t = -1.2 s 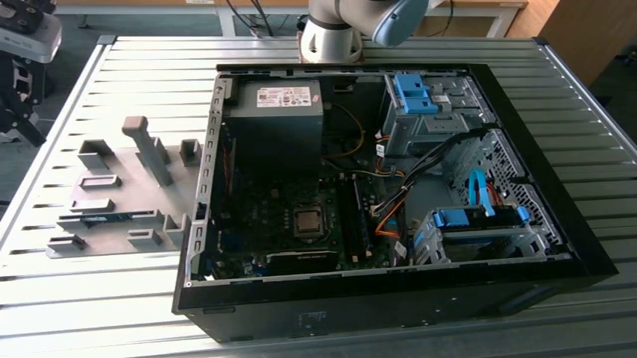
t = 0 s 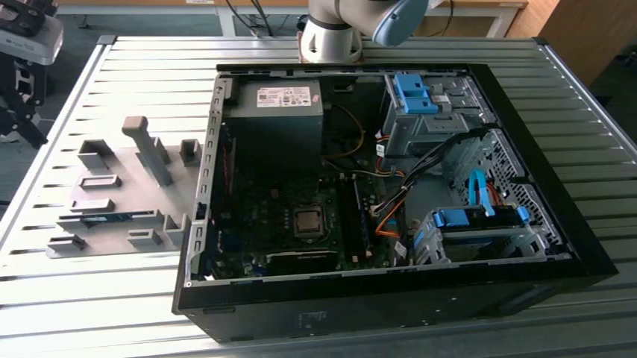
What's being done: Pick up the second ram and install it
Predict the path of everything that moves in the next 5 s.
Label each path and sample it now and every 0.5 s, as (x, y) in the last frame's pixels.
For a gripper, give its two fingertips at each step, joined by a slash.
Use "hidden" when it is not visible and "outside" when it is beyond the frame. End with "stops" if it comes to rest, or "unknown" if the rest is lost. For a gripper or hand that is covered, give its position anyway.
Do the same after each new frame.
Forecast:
gripper: (37, 145)/(37, 145) (42, 142)/(33, 150) (42, 142)/(33, 150) (41, 142)/(32, 150) (41, 142)/(33, 150) (40, 143)/(33, 151) (40, 144)/(33, 152) (40, 144)/(34, 152) (41, 144)/(34, 152) (41, 144)/(34, 153) (44, 139)/(30, 157)

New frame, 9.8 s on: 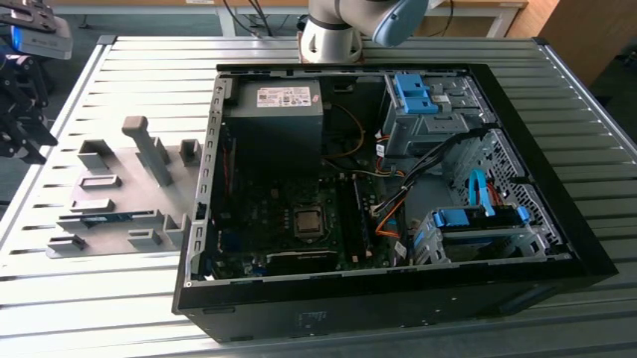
gripper: (48, 146)/(37, 164) (49, 149)/(38, 167) (50, 152)/(40, 169) (52, 156)/(42, 173) (55, 160)/(46, 177) (58, 163)/(49, 180) (59, 164)/(51, 181) (59, 164)/(51, 181) (61, 165)/(53, 182) (65, 167)/(57, 185) (68, 174)/(60, 191)

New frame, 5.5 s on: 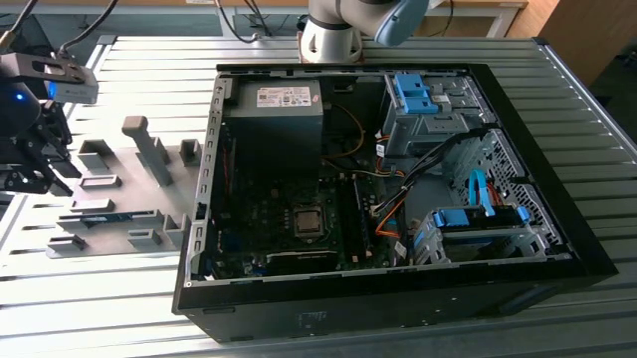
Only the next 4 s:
gripper: (71, 179)/(63, 196) (76, 182)/(68, 199) (76, 182)/(68, 199) (76, 183)/(69, 200) (77, 185)/(70, 202) (79, 188)/(72, 205) (82, 192)/(75, 209) stops

